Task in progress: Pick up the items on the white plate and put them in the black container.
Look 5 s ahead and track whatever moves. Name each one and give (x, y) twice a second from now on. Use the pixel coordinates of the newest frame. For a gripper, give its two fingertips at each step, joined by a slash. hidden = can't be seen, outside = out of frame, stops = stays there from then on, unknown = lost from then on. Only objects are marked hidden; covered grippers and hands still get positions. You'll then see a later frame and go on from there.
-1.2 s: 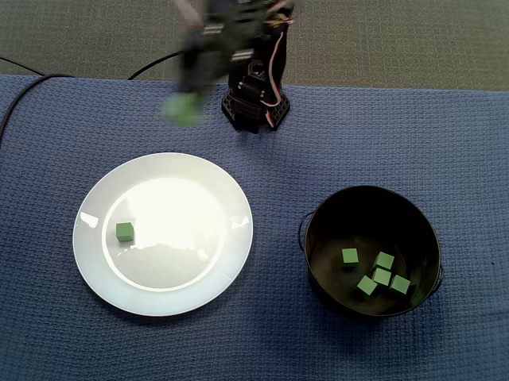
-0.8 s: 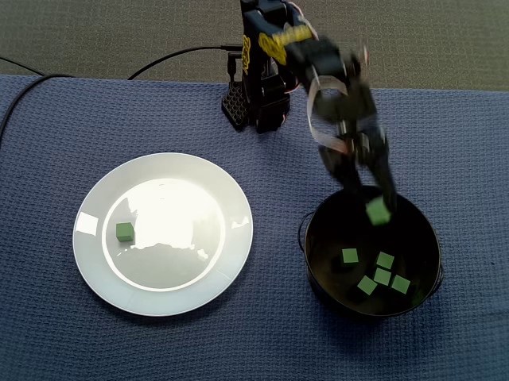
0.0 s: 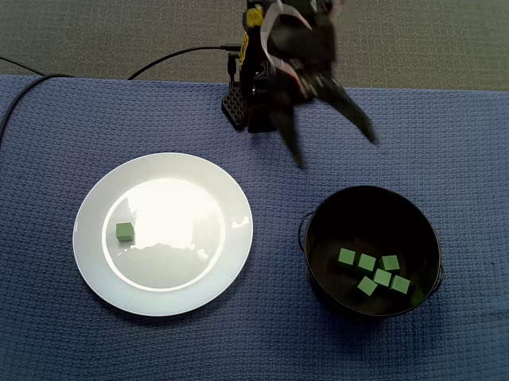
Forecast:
green cube: (125, 232) (125, 232) (125, 232) (125, 232) (125, 232) (125, 232) (125, 232) (128, 223) (144, 177) (160, 131) (347, 164)
gripper: (299, 168)/(348, 161) (149, 192)/(206, 219) (145, 220)/(200, 239) (117, 211)/(170, 224) (100, 224)/(152, 238) (96, 229)/(143, 244) (98, 234)/(140, 247) (99, 235)/(109, 239) (90, 235)/(92, 236) (82, 153)/(83, 152) (417, 155)/(420, 152)

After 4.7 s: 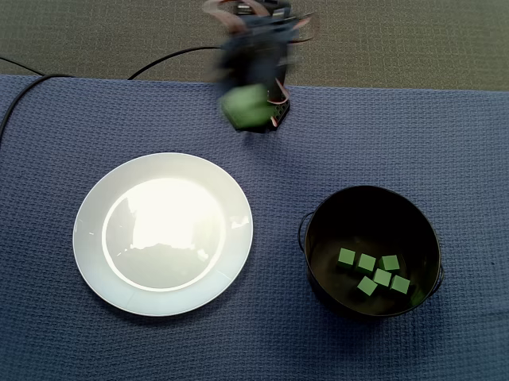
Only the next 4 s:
green cube: (247, 106) (413, 202) (367, 240) (357, 245) stops
gripper: (226, 114)/(229, 111) (409, 209)/(412, 207) (364, 244)/(372, 242) (321, 188)/(358, 181) (262, 83)/(272, 84) (256, 153)/(259, 153) (251, 166)/(252, 166) (247, 165)/(252, 165) unknown

